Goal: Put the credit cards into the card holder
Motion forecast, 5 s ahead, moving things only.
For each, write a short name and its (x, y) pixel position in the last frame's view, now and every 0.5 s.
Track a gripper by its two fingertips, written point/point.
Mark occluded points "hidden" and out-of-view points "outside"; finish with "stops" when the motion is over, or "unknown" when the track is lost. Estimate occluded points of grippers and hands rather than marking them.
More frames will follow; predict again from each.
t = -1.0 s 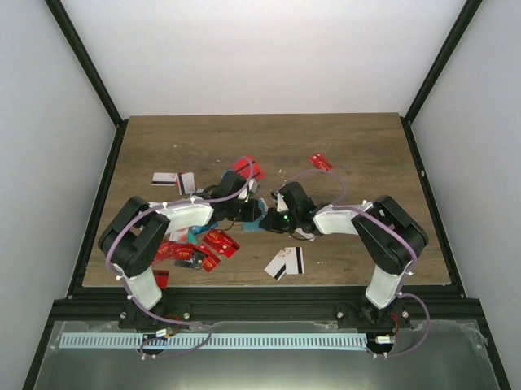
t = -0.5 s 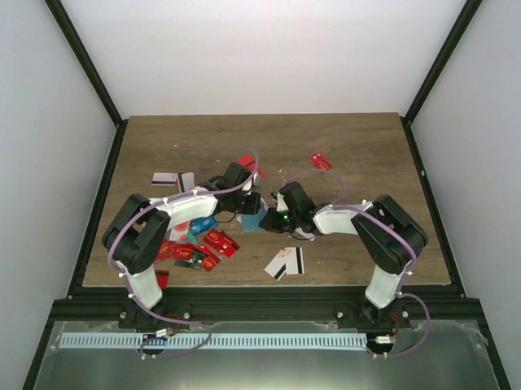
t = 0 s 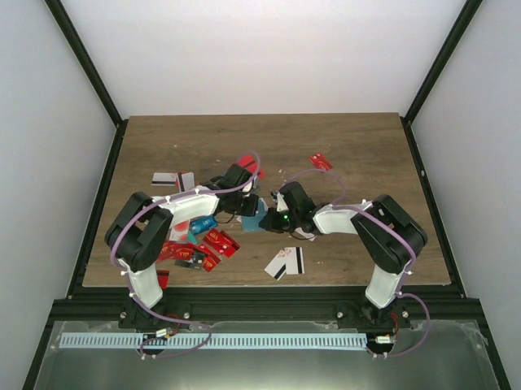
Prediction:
teal card holder: (253, 216) (252, 216) (252, 216) (251, 215) (250, 216) (249, 216) (249, 216) (249, 216) (248, 218) (244, 218) (242, 219)
robot's left gripper: (254, 208)/(254, 208) (253, 207)/(253, 207) (251, 208)/(251, 208) (249, 209)/(249, 209) (247, 210)/(247, 210) (247, 210)/(247, 210) (247, 210)/(247, 210) (247, 211)/(247, 211) (248, 213)/(248, 213) (244, 214)/(244, 214) (240, 213)/(240, 213)
robot's right gripper: (261, 224)/(261, 224) (260, 224)/(260, 224) (260, 223)/(260, 223) (259, 222)/(259, 222) (257, 222)/(257, 222) (252, 212)/(252, 212) (250, 209)/(250, 209) (252, 211)/(252, 211) (251, 215)/(251, 215) (246, 217)/(246, 217) (245, 217)/(245, 217)

